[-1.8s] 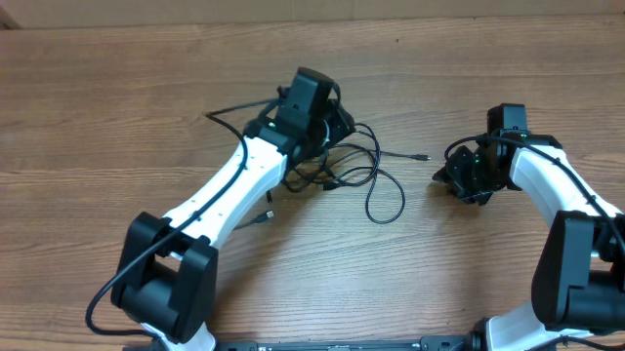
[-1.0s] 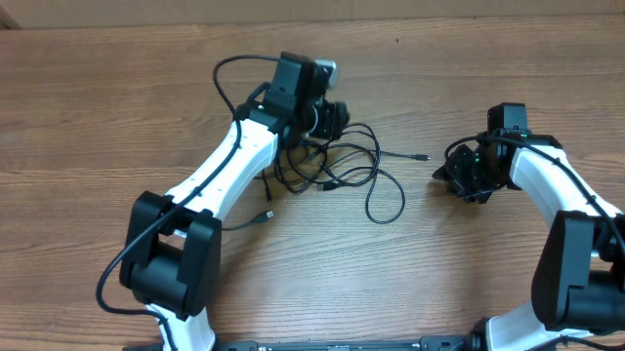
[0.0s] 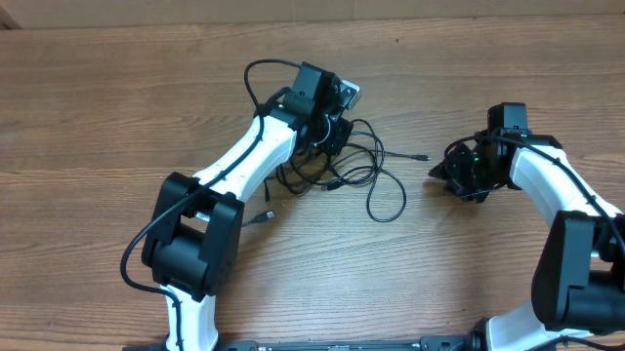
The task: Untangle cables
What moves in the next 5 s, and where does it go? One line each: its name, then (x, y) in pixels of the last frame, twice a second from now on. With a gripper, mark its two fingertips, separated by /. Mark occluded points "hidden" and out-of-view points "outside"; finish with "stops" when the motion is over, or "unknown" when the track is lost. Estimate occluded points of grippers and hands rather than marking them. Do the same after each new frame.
black cable with silver plugs: (367, 178) (377, 170) (381, 189) stops
thin black cable: (328, 158) (336, 147) (336, 160) (336, 164) (337, 163) (336, 159) (334, 156) stops
robot's left gripper: (344, 133)/(344, 133) (356, 123)/(356, 123) (366, 140)/(366, 140) (366, 143)/(366, 143) (366, 140)/(366, 139) (363, 135)/(363, 135) (355, 124)/(356, 124) (355, 125)/(355, 125) (352, 124)/(352, 124) stops
robot's right gripper: (432, 175)/(444, 186) (405, 163)/(426, 184) (362, 182)/(389, 195) (356, 179)/(386, 188) stops

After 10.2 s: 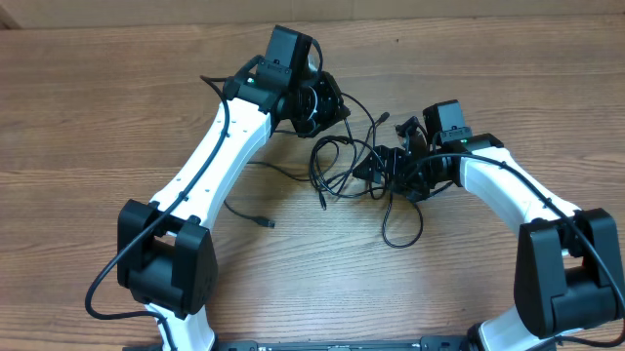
black cable with silver plugs: (379, 187) (379, 188) (380, 189) (379, 188) (376, 188) (372, 188) (369, 189) (369, 189) (370, 188) (376, 189) (389, 195)
long black USB cable: (301, 178) (300, 179) (300, 179) (299, 179) (296, 179) (290, 180) (285, 180) (285, 181) (287, 182) (294, 183) (296, 180)
thin black cable: (331, 147) (330, 148) (329, 150) (325, 151) (317, 147) (306, 145) (296, 142) (297, 142) (303, 143) (310, 143) (301, 137)
robot's left gripper: (347, 112)/(347, 112) (348, 113)/(348, 113) (347, 119)/(347, 119) (344, 128)/(344, 128) (289, 114)/(290, 114) (277, 124)/(277, 124) (278, 126)/(278, 126) (281, 124)/(281, 124) (297, 130)/(297, 130) (312, 131)/(312, 131) (301, 109)/(301, 109)
robot's right gripper: (357, 175)/(388, 187) (357, 175)/(388, 187) (357, 175)/(388, 186) (357, 174)/(388, 188) (390, 171)/(391, 171) (380, 145)/(398, 159) (434, 148)/(469, 173) (370, 144)/(395, 163) (342, 157)/(372, 174) (361, 171)/(361, 171) (404, 181)/(404, 181)

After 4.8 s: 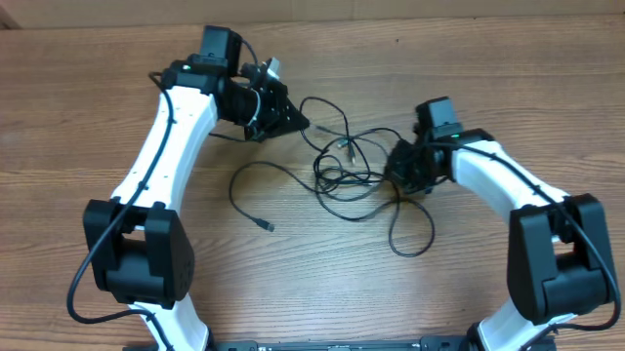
black cable with silver plugs: (383, 192) (394, 198) (396, 194) (419, 185) (427, 183) (417, 173) (410, 169) stops
long black USB cable: (302, 181) (288, 181) (273, 185) (255, 184) (251, 187) stops
thin black cable: (311, 140) (284, 136) (249, 148) (227, 164) (224, 166) (231, 168) (239, 169) stops
robot's left gripper: (307, 123)/(307, 123) (268, 99)/(268, 99) (192, 132)/(192, 131) (142, 144)/(142, 143) (132, 144)/(132, 144) (179, 129)/(179, 129) (199, 126)/(199, 125) (199, 126)/(200, 126) (199, 126)/(200, 126) (200, 126)/(200, 126) (213, 126)/(213, 126)
robot's right gripper: (388, 175)/(388, 175) (423, 186)/(423, 186) (464, 196)/(464, 196) (520, 214)/(520, 214) (555, 225)/(555, 225) (507, 190)/(519, 217) (462, 161)/(482, 187) (387, 159)/(406, 180) (333, 163)/(350, 178) (315, 174)/(333, 192) (314, 178)/(329, 194)

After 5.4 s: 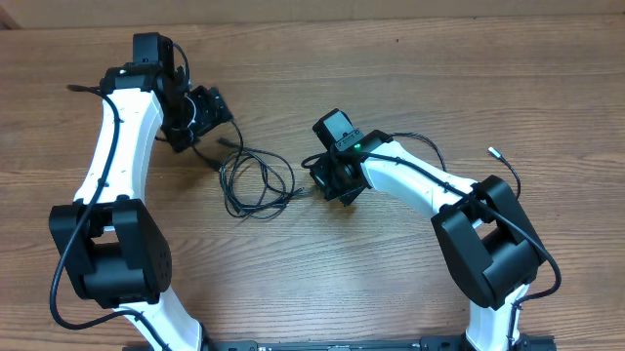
black cable with silver plugs: (410, 169) (414, 167) (416, 167) (417, 167) (393, 162) (397, 154) (431, 141) (460, 140) (485, 170) (493, 178) (496, 182)
long black USB cable: (257, 189) (269, 189) (277, 189) stops
thin black cable: (245, 169) (253, 172) (261, 174) (264, 174) stops
robot's left gripper: (201, 139)/(231, 118) (222, 166)/(258, 148) (233, 182)/(257, 175) (249, 178)/(250, 177) (250, 174)/(253, 173) (242, 177)/(262, 171) (239, 176)/(261, 169) (247, 173)/(253, 171) stops
robot's right gripper: (323, 188)/(324, 188) (332, 186)/(332, 186) (345, 186)/(345, 186) (348, 190)/(348, 190) (351, 144)/(351, 144) (381, 134)/(381, 134) (452, 105)/(452, 105) (508, 79)/(508, 79) (552, 94)/(552, 94) (595, 128)/(595, 128) (572, 159)/(576, 163)

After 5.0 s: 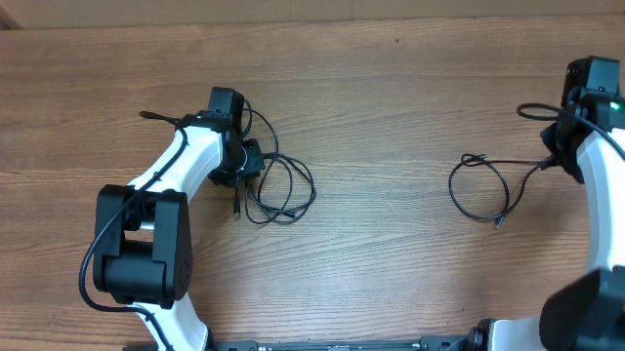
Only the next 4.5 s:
thin black cable: (267, 173) (267, 173) (267, 173) (267, 173) (267, 169) (271, 150) (274, 132) (273, 141) (264, 142) (262, 141)
robot's left gripper: (246, 176)/(254, 173) (246, 176)/(254, 173) (246, 175)/(255, 172) (246, 175)/(255, 172) (246, 173)/(255, 170) (250, 172)/(250, 172) (253, 110)/(253, 110) (241, 127)/(264, 117) (263, 163)/(287, 159) (304, 171)/(304, 171)
robot's right gripper: (572, 159)/(576, 163) (530, 141)/(564, 180) (496, 88)/(531, 119) (500, 84)/(534, 116) (490, 123)/(525, 156) (494, 149)/(534, 182) (461, 141)/(498, 167) (416, 141)/(455, 159) (396, 148)/(436, 164) (397, 150)/(438, 166)

